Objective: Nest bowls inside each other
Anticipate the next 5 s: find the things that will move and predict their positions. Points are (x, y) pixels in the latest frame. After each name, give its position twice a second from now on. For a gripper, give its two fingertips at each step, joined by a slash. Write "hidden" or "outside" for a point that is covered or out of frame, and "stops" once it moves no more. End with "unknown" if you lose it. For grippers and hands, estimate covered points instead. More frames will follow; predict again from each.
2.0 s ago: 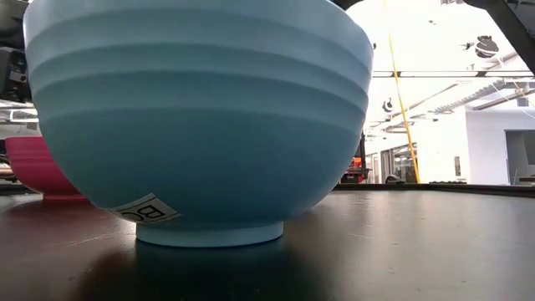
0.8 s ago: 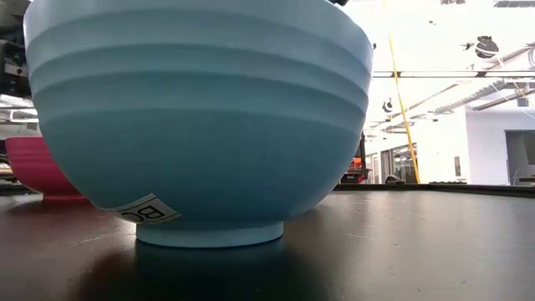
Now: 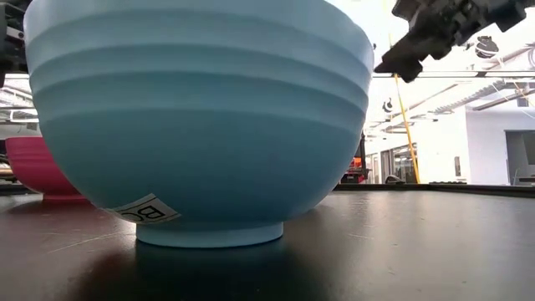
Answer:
left gripper: (105, 84)/(77, 92) (104, 84)/(75, 92) (104, 84)/(74, 92) (104, 84)/(74, 92) (105, 83)/(75, 91) (110, 82)/(77, 90) (114, 80)/(80, 89) (118, 83)/(83, 91) (121, 92)/(85, 99) (121, 105)/(87, 110) (119, 121)/(87, 125)
right gripper: (374, 70)/(408, 82) (390, 82)/(422, 96) (408, 89)/(436, 107) (419, 87)/(443, 116) (418, 85)/(440, 120) (418, 90)/(440, 122) (419, 95)/(440, 125) (419, 98)/(440, 126) stops

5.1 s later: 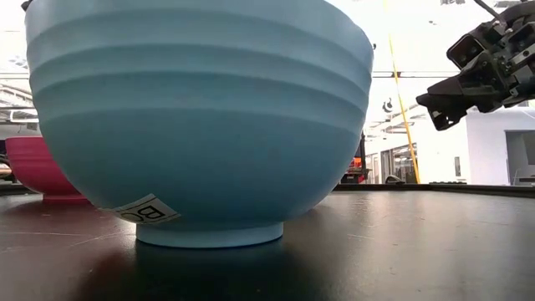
pink bowl: (69, 166) (69, 166) (69, 166) (70, 166) (73, 167) (105, 168) hidden hidden hidden hidden hidden
left gripper: (119, 124)/(87, 128) (117, 137)/(87, 140) (115, 149)/(89, 151) (110, 152)/(95, 153) (110, 154)/(103, 155) (149, 154)/(143, 155) (186, 150)/(179, 151) (209, 142)/(202, 143) (228, 134)/(222, 135) (235, 132)/(229, 133) (242, 131)/(236, 131)

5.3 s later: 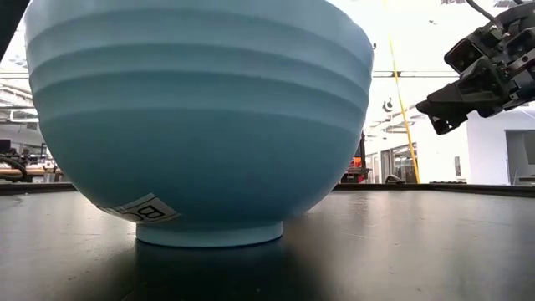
left gripper: (247, 130)/(240, 130) (247, 134)/(240, 135) (247, 139)/(240, 140) (247, 144)/(240, 144) (247, 147)/(240, 148) (247, 149)/(239, 150) (251, 150)/(235, 151) (254, 150)/(231, 151) (252, 145)/(228, 147) (250, 140)/(226, 142) (241, 129)/(216, 132)

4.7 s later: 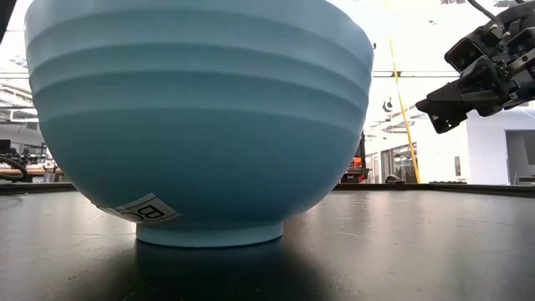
left gripper: (249, 138)/(225, 140) (236, 124)/(210, 127) (206, 109)/(179, 114) (174, 98)/(145, 104) (138, 90)/(109, 97) (122, 92)/(93, 100) (113, 94)/(83, 102) stops
right gripper: (415, 105)/(439, 133) (415, 105)/(439, 133) (415, 106)/(439, 134) (415, 105)/(438, 132) (414, 100)/(436, 130) (405, 99)/(435, 125) (389, 101)/(430, 120) (353, 93)/(401, 103) (330, 106)/(368, 112) (316, 115)/(350, 121) (301, 124)/(333, 131)

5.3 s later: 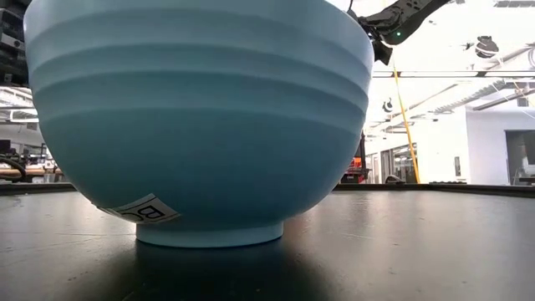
right gripper: (293, 130)/(322, 136) (288, 137)/(317, 143) (285, 143)/(312, 149) (280, 146)/(304, 151) (274, 149)/(296, 152) (267, 150)/(287, 154) (267, 152)/(278, 154) (267, 153)/(275, 154) (266, 153)/(273, 155) stops

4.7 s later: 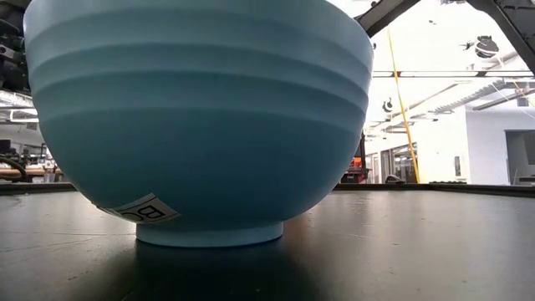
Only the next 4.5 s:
left gripper: (112, 98)/(83, 106) (112, 98)/(83, 106) (112, 98)/(83, 106) (114, 98)/(85, 107) (119, 100)/(89, 108) (119, 100)/(89, 108) (124, 102)/(94, 110) (127, 105)/(98, 112) (131, 108)/(102, 115) (132, 109)/(104, 115)
right gripper: (266, 153)/(273, 155) (261, 151)/(268, 153) (257, 146)/(263, 148) (251, 134)/(258, 136) (244, 114)/(251, 115) (236, 99)/(242, 100) (232, 102)/(239, 104) (231, 108)/(238, 110) (230, 115)/(237, 116) (229, 116)/(238, 118)

